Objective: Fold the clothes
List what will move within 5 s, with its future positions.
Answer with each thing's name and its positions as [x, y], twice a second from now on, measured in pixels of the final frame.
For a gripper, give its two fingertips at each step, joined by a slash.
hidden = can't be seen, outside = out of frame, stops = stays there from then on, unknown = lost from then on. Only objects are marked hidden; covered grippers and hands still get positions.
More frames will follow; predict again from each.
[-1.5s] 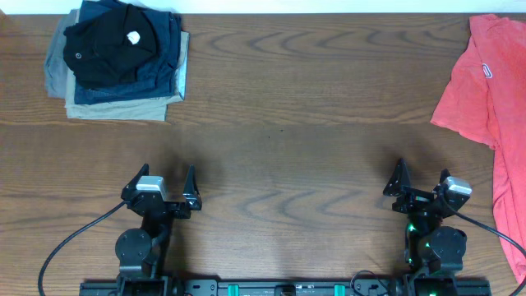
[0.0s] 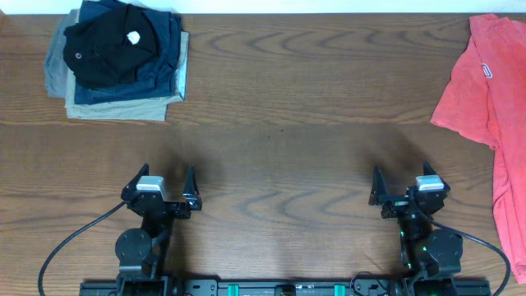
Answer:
robot's right gripper: [376, 167]/[421, 162] [376, 167]/[423, 162] [377, 166]/[423, 161] [371, 167]/[409, 164] [382, 164]/[409, 152] [412, 88]/[463, 99] [433, 64]/[484, 72] [428, 98]/[469, 102] [434, 115]/[461, 120] [435, 119]/[444, 121] [434, 117]/[434, 117]

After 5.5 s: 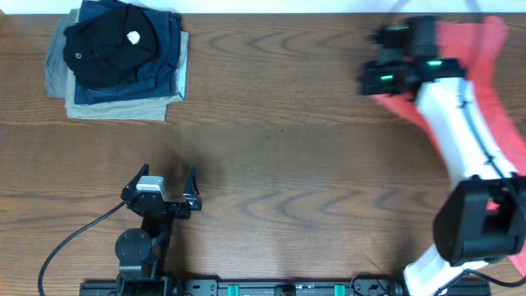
red t-shirt: [477, 123] [340, 143] [330, 149] stops
robot's right gripper: [343, 81]/[343, 81] [214, 149]/[214, 149] [221, 154]/[254, 138] [285, 137]/[323, 132] [293, 136]/[333, 131] [369, 130]/[413, 142] [429, 133]/[468, 159] [449, 149]/[477, 177] [473, 160]/[490, 181] [461, 163]/[478, 184] [458, 161]/[476, 181]

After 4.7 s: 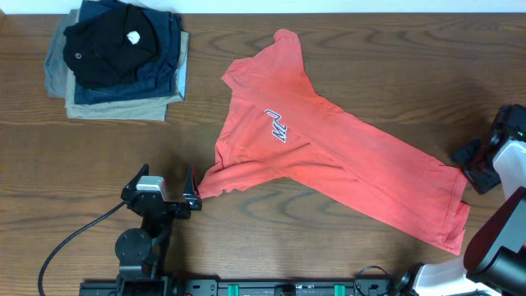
red t-shirt: [330, 149] [330, 149] [330, 149] [335, 148] [354, 142] [372, 137] stops
robot's left gripper: [148, 168]/[190, 170] [148, 168]/[190, 170] [148, 168]/[190, 170] [148, 168]/[190, 170] [148, 168]/[190, 170] [148, 168]/[190, 170] [148, 168]/[190, 170] [148, 168]/[190, 170] [148, 168]/[190, 170] [148, 168]/[190, 170] [171, 166]/[210, 178]
robot's right gripper: [461, 161]/[478, 182] [458, 160]/[476, 180] [451, 166]/[468, 183] [461, 170]/[461, 170] [520, 94]/[520, 95] outside [496, 87]/outside [490, 115]/[524, 157] [429, 156]/[464, 191] [381, 189]/[409, 216] [376, 191]/[401, 218]

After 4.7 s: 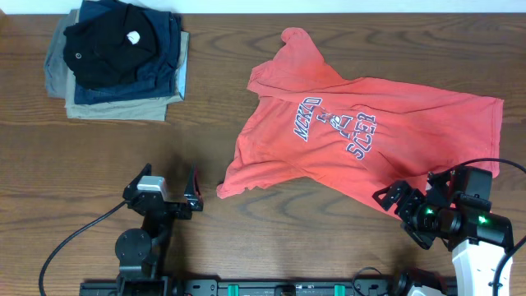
red t-shirt: [371, 139] [371, 139] [371, 139] [371, 139] [371, 139] [371, 139] [367, 140] [350, 144] [332, 147] [325, 149] [325, 149]
robot's left gripper: [150, 168]/[192, 171] [183, 168]/[219, 184] [193, 144]/[227, 157] [202, 183]/[237, 187] [208, 184]/[242, 188] [217, 183]/[232, 185] [224, 184]/[225, 184] [175, 142]/[176, 141] [160, 149]/[160, 149] [162, 155]/[163, 154] [162, 155]/[163, 154]
robot's right gripper: [375, 194]/[401, 222] [376, 189]/[402, 215] [376, 189]/[402, 215] [377, 187]/[403, 212] [376, 188]/[402, 214] [376, 189]/[402, 215] [376, 189]/[402, 215] [379, 191]/[407, 217] [387, 194]/[416, 222] [400, 189]/[425, 221] [416, 197]/[416, 198]

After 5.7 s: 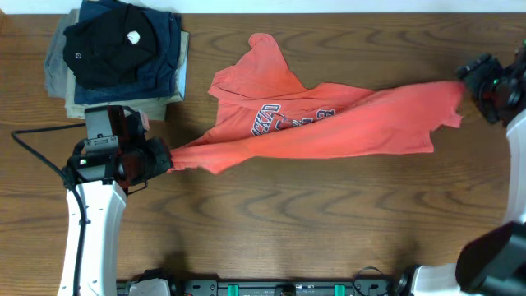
red t-shirt: [315, 118] [310, 118] [310, 118] [310, 119] [311, 120] [310, 129] [304, 166] [297, 202] [317, 200] [354, 171] [349, 172]
robot's left gripper: [164, 156]/[165, 156] [164, 156]/[165, 156] [164, 156]/[165, 156] [167, 159]/[167, 159] [167, 158]/[168, 158] [168, 160]/[168, 160] [134, 150]/[135, 150] [60, 222]/[62, 222] [12, 141]/[14, 141] outside [184, 38]/[198, 33]
robot's right gripper: [458, 67]/[482, 100] [430, 112]/[461, 141] [428, 144]/[446, 160] [425, 143]/[440, 156] [428, 149]/[432, 152] [428, 166]/[428, 166] [489, 144]/[489, 144] outside outside [518, 44]/[518, 44] [434, 59]/[468, 82]

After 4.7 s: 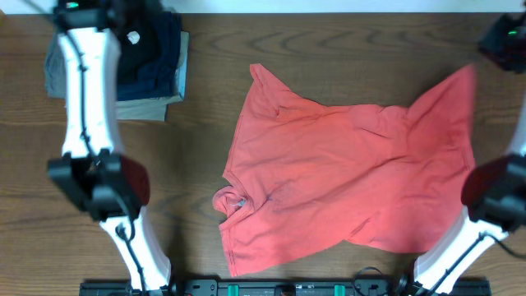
red t-shirt: [349, 172] [349, 173] [349, 173] [349, 173] [349, 173] [349, 173] [349, 171] [338, 152] [330, 140] stops
robot's left gripper: [157, 4]/[162, 2] [198, 60]/[225, 52] [261, 103]/[288, 98] [272, 113]/[293, 107] [277, 115]/[298, 108] [284, 112]/[293, 109] [288, 96]/[289, 95] [259, 23]/[260, 23] [216, 53]/[247, 39] [184, 82]/[224, 69] [154, 124]/[201, 112]
robot's right gripper: [475, 44]/[489, 54] [426, 70]/[458, 94] [411, 83]/[443, 107] [411, 83]/[443, 106] [407, 84]/[440, 104] [408, 84]/[442, 105] [408, 84]/[443, 105] [410, 82]/[445, 102] [400, 98]/[432, 117] [406, 104]/[438, 124] [416, 121]/[456, 143]

